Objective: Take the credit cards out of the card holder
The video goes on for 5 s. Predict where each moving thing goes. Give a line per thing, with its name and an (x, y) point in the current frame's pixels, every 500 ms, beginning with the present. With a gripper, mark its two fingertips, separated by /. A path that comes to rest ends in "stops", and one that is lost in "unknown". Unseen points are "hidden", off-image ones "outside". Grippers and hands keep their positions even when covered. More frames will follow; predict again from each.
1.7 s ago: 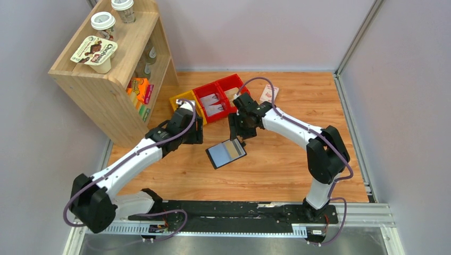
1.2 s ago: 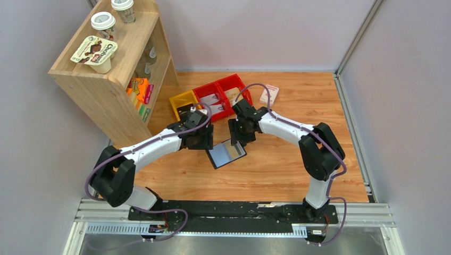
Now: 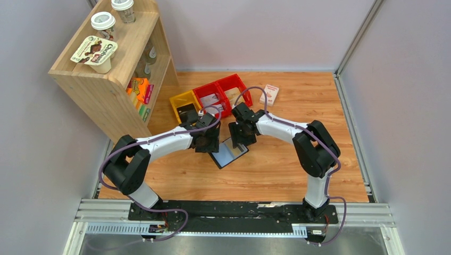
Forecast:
gold credit card: (234, 148) (232, 149) (230, 150) (230, 151) (229, 152) (224, 155) (221, 156) (221, 156) (222, 156) stops
robot's right gripper: (234, 147)/(244, 145) (232, 149)/(240, 147) (231, 152)/(236, 151) (230, 153)/(234, 152) (225, 152)/(228, 152) (219, 156)/(224, 155) (220, 155)/(224, 155) (224, 152)/(228, 152) (221, 148)/(225, 148) stops

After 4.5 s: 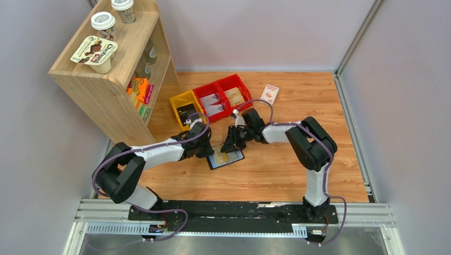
gold credit card: (222, 156) (225, 155) (228, 154) (231, 153) (231, 153) (230, 153) (230, 153) (230, 153) (235, 151) (240, 145) (243, 129)
robot's left gripper: (212, 153)/(214, 153) (213, 152)/(215, 152) (215, 152)/(216, 152) (214, 153)/(218, 152) (225, 150)/(228, 149) (224, 152)/(227, 151) (222, 152)/(225, 152) (222, 153)/(224, 152) (222, 152)/(224, 152) (218, 150)/(227, 148) (196, 125)/(211, 124)
robot's right gripper: (221, 151)/(223, 152) (223, 150)/(223, 150) (231, 147)/(231, 147) (234, 148)/(234, 148) (232, 148)/(233, 148) (233, 148)/(233, 148) (233, 149)/(234, 149) (232, 150)/(233, 151) (236, 148)/(236, 148) (244, 143)/(244, 143) (246, 127)/(246, 127)

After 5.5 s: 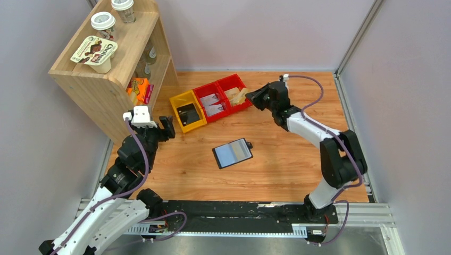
gold credit card: (240, 97) (230, 92) (233, 96) stops
robot's left gripper: (151, 117)/(171, 116) (137, 122)/(157, 118) (135, 123)/(156, 119) (136, 123)/(156, 119) (150, 123)/(170, 121) (184, 134)/(200, 134) (207, 144)/(218, 144) (216, 151)/(225, 151) (220, 154)/(225, 153) stops
robot's right gripper: (247, 95)/(247, 95) (236, 88)/(236, 88) (237, 90)/(237, 90) (237, 91)/(242, 100) (233, 103)/(246, 110) (237, 148)/(249, 149) (237, 151)/(249, 150) (238, 153)/(249, 153) (237, 153)/(246, 153) (232, 149)/(244, 149) (235, 147)/(247, 145)

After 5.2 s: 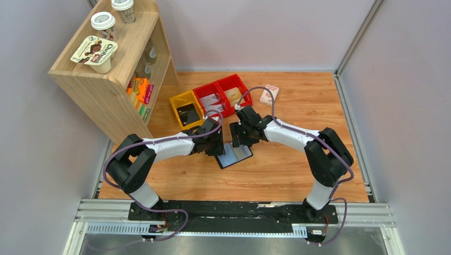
black credit card: hidden hidden hidden hidden hidden (229, 153) (228, 154) (229, 153) (232, 152) (238, 147) (243, 140)
robot's left gripper: (221, 154)/(226, 153) (221, 154)/(226, 153) (221, 154)/(226, 153) (220, 154)/(225, 154) (217, 155)/(222, 154) (216, 155)/(221, 154) (216, 149)/(221, 149) (222, 153)/(225, 153) (222, 153)/(225, 153) (222, 153)/(224, 153) (214, 146)/(227, 145)
robot's right gripper: (234, 146)/(245, 144) (235, 148)/(246, 145) (234, 146)/(241, 144) (230, 147)/(237, 145) (227, 149)/(233, 148) (230, 149)/(237, 147) (231, 148)/(238, 147) (231, 150)/(236, 151) (232, 151)/(233, 151) (240, 147)/(240, 147) (247, 139)/(247, 139)

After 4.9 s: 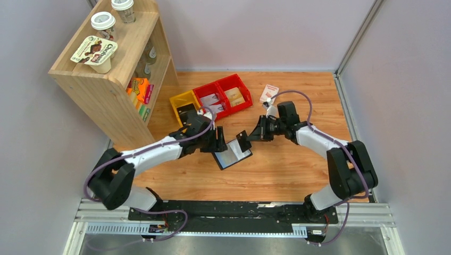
black credit card: (243, 141) (238, 139) (235, 144) (233, 140) hidden hidden hidden hidden hidden hidden (188, 114)
robot's left gripper: (215, 148)/(227, 147) (214, 128)/(225, 133) (226, 135)/(229, 139) (227, 136)/(227, 136) (196, 117)/(196, 117) (188, 105)/(188, 105) (190, 104)/(192, 102) (181, 109)/(191, 103) (190, 114)/(203, 110) (191, 136)/(204, 135) (194, 142)/(206, 142)
robot's right gripper: (247, 139)/(247, 139) (241, 138)/(241, 138) (238, 142)/(238, 142) (238, 141)/(240, 137) (243, 134)/(254, 128) (250, 139)/(263, 134) (249, 144)/(263, 137) (249, 145)/(263, 139) (237, 153)/(252, 146) (223, 157)/(236, 148) (225, 164)/(236, 155)

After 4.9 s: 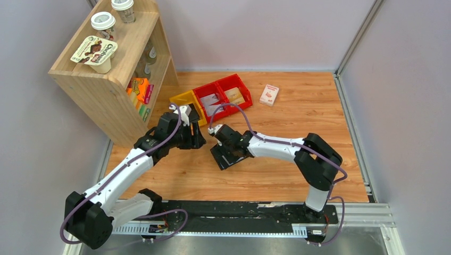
robot's left gripper: (193, 142)/(206, 142) (197, 142)/(209, 141) (205, 147)/(217, 147) (209, 147)/(221, 146) (211, 147)/(222, 147) (217, 151)/(228, 151) (229, 153)/(232, 153) (230, 154)/(231, 154) (228, 154)/(230, 154) (226, 150)/(229, 150) (227, 154)/(228, 154)
robot's right gripper: (224, 164)/(235, 154) (227, 163)/(236, 155) (236, 157)/(243, 153) (233, 161)/(245, 154) (237, 161)/(247, 155) (241, 157)/(244, 156) (241, 157)/(244, 156) (249, 151)/(252, 150) (254, 135)/(260, 135) (239, 148)/(244, 148) (236, 152)/(239, 152)

